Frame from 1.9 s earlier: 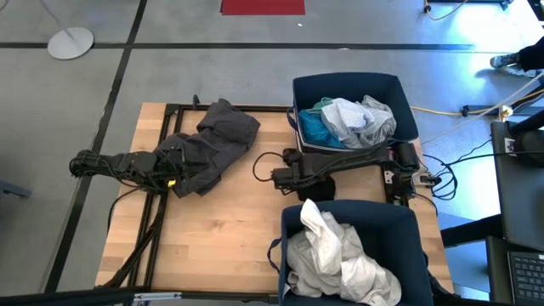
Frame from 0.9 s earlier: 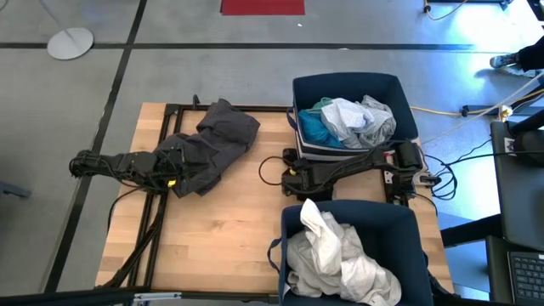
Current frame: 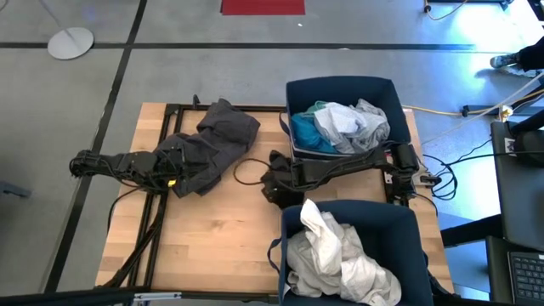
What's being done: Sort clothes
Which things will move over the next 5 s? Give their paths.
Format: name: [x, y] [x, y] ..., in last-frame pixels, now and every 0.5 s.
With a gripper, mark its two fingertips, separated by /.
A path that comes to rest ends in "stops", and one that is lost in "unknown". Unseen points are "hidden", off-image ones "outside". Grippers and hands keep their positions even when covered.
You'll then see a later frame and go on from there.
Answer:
black garment with lettered waistband: [283, 184] [285, 184] [286, 184] [293, 189] [322, 213] [337, 231] [342, 239] stops
left gripper: [207, 167]/[207, 165] [207, 167]/[207, 165] [207, 167]/[207, 165] [207, 167]/[207, 165] [207, 167]/[207, 165] [207, 167]/[207, 165] [207, 167]/[207, 165] [206, 166]/[205, 163] [211, 159]/[209, 152] [224, 151]/[220, 139] [228, 153]/[222, 137]
right gripper: [280, 183]/[280, 178] [284, 185]/[285, 181] [288, 188]/[290, 184] [297, 195]/[298, 190] [321, 215]/[325, 212] [327, 227]/[330, 223] [320, 229]/[327, 219] [313, 217]/[323, 199] [319, 185]/[326, 164] [325, 164]/[332, 144] [327, 163]/[333, 143]

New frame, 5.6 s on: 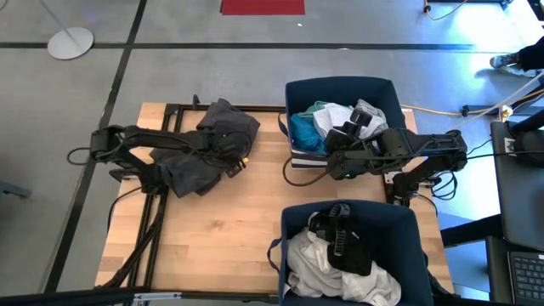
dark gray garment: [207, 148] [201, 145] [198, 144] [212, 145] [226, 139] [247, 108] [280, 82] [310, 87] [317, 97] [317, 103] [316, 105]
left gripper: [232, 155]/[225, 133] [218, 152]/[215, 137] [215, 148]/[214, 143] [234, 144]/[233, 139] [251, 134]/[249, 130] [258, 105]/[255, 101] [267, 82]/[264, 79] [291, 80]/[289, 76] [309, 90]/[307, 85] [306, 97]/[307, 89] [292, 101]/[296, 83]
right gripper: [329, 162]/[334, 142] [329, 162]/[334, 142] [329, 162]/[334, 143] [333, 159]/[338, 139] [339, 154]/[343, 135] [347, 149]/[351, 129] [347, 148]/[352, 128] [347, 146]/[352, 127] [347, 146]/[352, 127] [343, 145]/[348, 125] [311, 135]/[318, 116]

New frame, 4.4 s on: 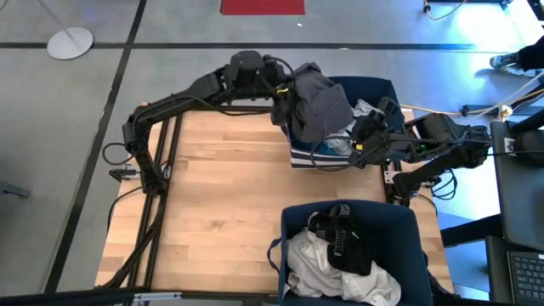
dark gray garment: [317, 103] [316, 105] [319, 106] [324, 109] [331, 112] stops
left gripper: [309, 96]/[309, 90] [294, 101]/[298, 83] [273, 99]/[272, 83] [261, 101]/[257, 88] [260, 109]/[255, 96] [258, 117]/[254, 105] [251, 129]/[249, 120] [238, 138]/[238, 135] [228, 145]/[228, 142] stops
right gripper: [347, 146]/[352, 127] [326, 139]/[333, 120] [291, 116]/[297, 101] [300, 107]/[303, 95] [321, 109]/[320, 96] [345, 122]/[345, 105] [365, 143]/[367, 130] [373, 154]/[373, 151] [375, 153]/[375, 151] [371, 160]/[371, 158] [366, 159]/[366, 157]

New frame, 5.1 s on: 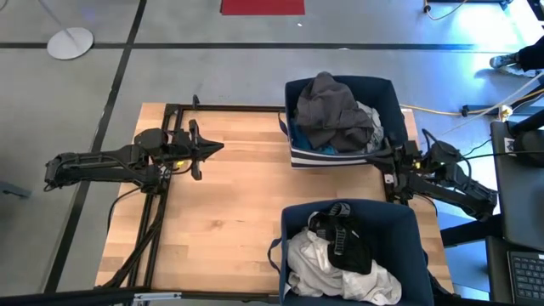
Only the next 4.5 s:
left gripper: [224, 146]/[224, 144] [225, 146]/[225, 144] [224, 148]/[224, 145] [219, 156]/[219, 154] [218, 161]/[218, 158] stops

